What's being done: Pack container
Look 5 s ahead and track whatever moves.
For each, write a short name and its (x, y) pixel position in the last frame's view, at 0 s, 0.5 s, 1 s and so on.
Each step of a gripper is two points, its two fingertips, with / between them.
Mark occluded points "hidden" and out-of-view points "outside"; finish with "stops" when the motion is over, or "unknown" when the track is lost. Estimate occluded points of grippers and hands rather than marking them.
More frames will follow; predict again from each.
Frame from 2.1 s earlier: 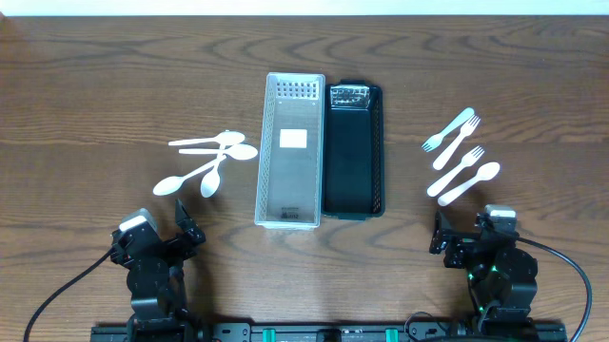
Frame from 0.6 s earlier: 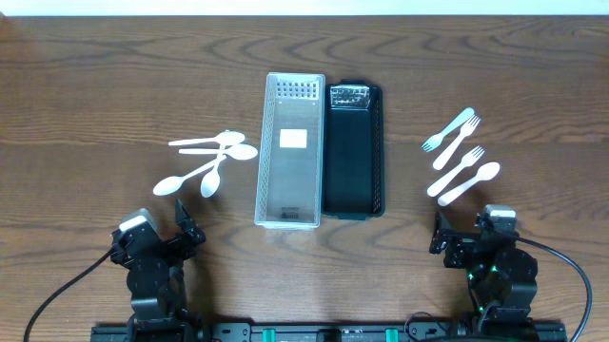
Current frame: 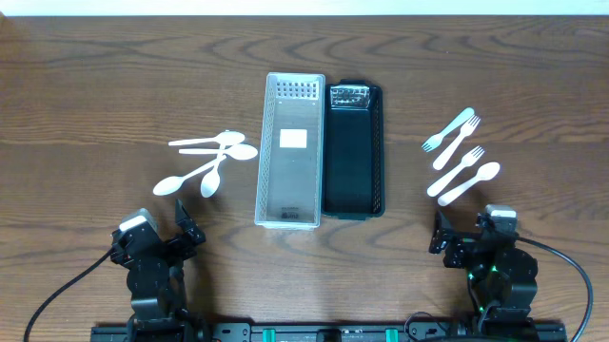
white plastic spoon: (470, 183) (470, 183) (470, 183) (470, 183) (470, 183) (470, 183) (470, 171) (470, 145) (397, 139) (354, 158) (351, 167)
robot's left gripper: (132, 223)/(178, 203) (136, 221)/(182, 203) (157, 212)/(200, 199) (140, 164)/(188, 144) (158, 174)/(202, 155) (162, 179)/(206, 160) stops
robot's right gripper: (440, 213)/(485, 217) (414, 220)/(448, 221) (422, 203)/(462, 202) (440, 131)/(487, 140) (447, 144)/(479, 162) (469, 170)/(487, 184) (472, 181)/(476, 184) (484, 179)/(484, 179) (386, 119)/(387, 120) (341, 146)/(373, 148) (466, 123)/(495, 141)

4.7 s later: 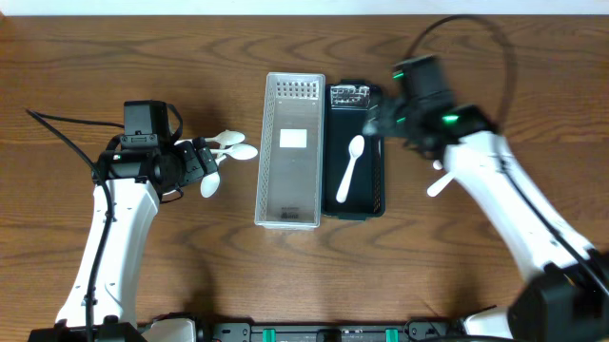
white plastic fork: (457, 171) (457, 171) (458, 172) (461, 173) (417, 152) (368, 162) (360, 179) stops
white plastic fork: (457, 142) (457, 142) (457, 142) (457, 142) (457, 142) (457, 142) (457, 142) (457, 142) (462, 145) (465, 136) (392, 132)
robot's right gripper: (372, 112)/(408, 119) (465, 142)/(492, 159) (452, 161)/(473, 175) (466, 177)/(467, 178) (429, 117)/(430, 117) (341, 153)/(367, 155) (450, 96)/(485, 114) (461, 126)/(486, 144) (459, 141)/(474, 152) (469, 147)/(470, 148) (389, 119)/(391, 120)

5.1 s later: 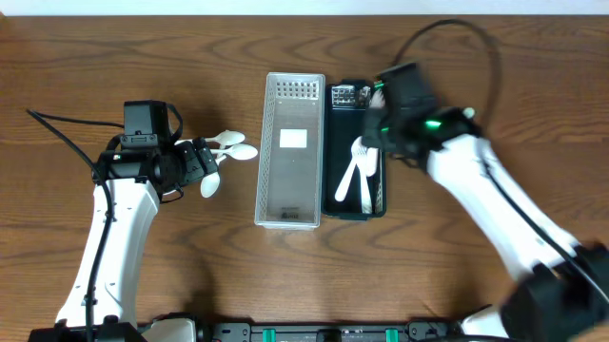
white plastic fork: (374, 131) (356, 160) (356, 160) (356, 160) (356, 160) (356, 160) (356, 161) (357, 163) stops
light blue plastic fork: (448, 130) (448, 130) (448, 130) (448, 130) (449, 131) (457, 140) (443, 150) (396, 161) (348, 173) (343, 173) (340, 173)
robot's left gripper: (164, 179)/(207, 160) (163, 179)/(207, 160) (163, 179)/(207, 160) (163, 179)/(207, 160) (163, 179)/(207, 160) (164, 179)/(207, 160) (164, 179)/(207, 160) (164, 179)/(207, 160) (164, 179)/(207, 160) (163, 176)/(206, 157) (150, 195)/(193, 174)
robot's right gripper: (373, 129)/(375, 130) (354, 117)/(389, 120) (462, 107)/(490, 127) (447, 112)/(468, 131) (445, 126)/(462, 142) (455, 143)/(463, 150) (455, 131)/(456, 131) (379, 124)/(379, 124) (334, 139)/(372, 138) (434, 106)/(481, 122) (480, 114)/(527, 140)

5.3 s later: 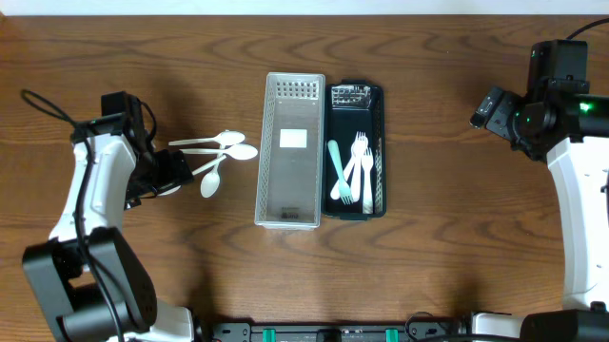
white plastic spoon: (187, 177) (187, 177) (187, 177) (187, 177) (187, 177) (247, 141) (300, 164) (309, 174) stops
robot's left gripper: (142, 200)/(185, 183) (162, 181)/(197, 175) (164, 162)/(194, 172) (176, 172)/(199, 185) (187, 183)/(187, 184) (245, 140)/(246, 140) (293, 160)/(304, 160) (212, 146)/(248, 144) (193, 161)/(222, 163) (208, 166)/(225, 167) (215, 184)/(216, 184)
robot's right gripper: (485, 114)/(532, 141) (484, 116)/(531, 142) (484, 116)/(531, 142) (485, 117)/(532, 143) (486, 118)/(534, 143) (486, 120)/(534, 146) (486, 121)/(533, 147) (485, 124)/(533, 148) (485, 128)/(533, 153) stops

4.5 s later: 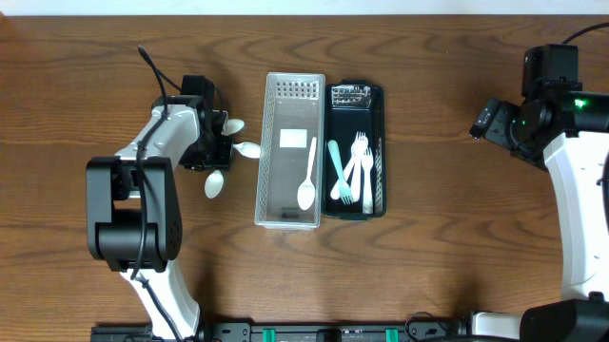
white plastic spoon: (219, 165) (212, 175) (226, 152) (271, 126) (296, 153) stops
robot's left gripper: (208, 166)/(225, 167) (215, 184)/(216, 184) (207, 153)/(208, 153) (282, 130)/(287, 130) (239, 122)/(285, 123) (185, 146)/(215, 115) (205, 157)/(220, 127) (220, 152)/(224, 145) (229, 156)/(229, 155) (237, 122)/(238, 122) (218, 123)/(240, 126)

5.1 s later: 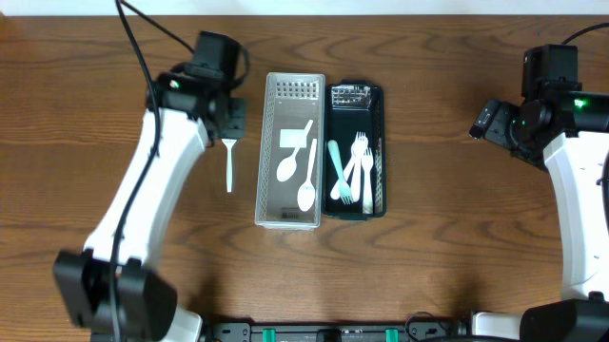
white plastic spoon: (229, 156) (229, 156) (229, 156) (228, 133) (288, 137) (300, 174) stops
white plastic spoon: hidden hidden hidden hidden (197, 124) hidden (197, 124) (197, 124) (204, 139) (201, 132) (225, 207)
robot's left gripper: (206, 121)/(228, 123) (216, 152)/(236, 154) (226, 155)/(236, 157) (220, 156)/(221, 156) (286, 139)/(293, 141) (236, 111)/(263, 120) (183, 114)/(205, 125) (187, 120)/(205, 133) (195, 149)/(201, 152) (196, 161)/(197, 161) (239, 130)/(240, 130)

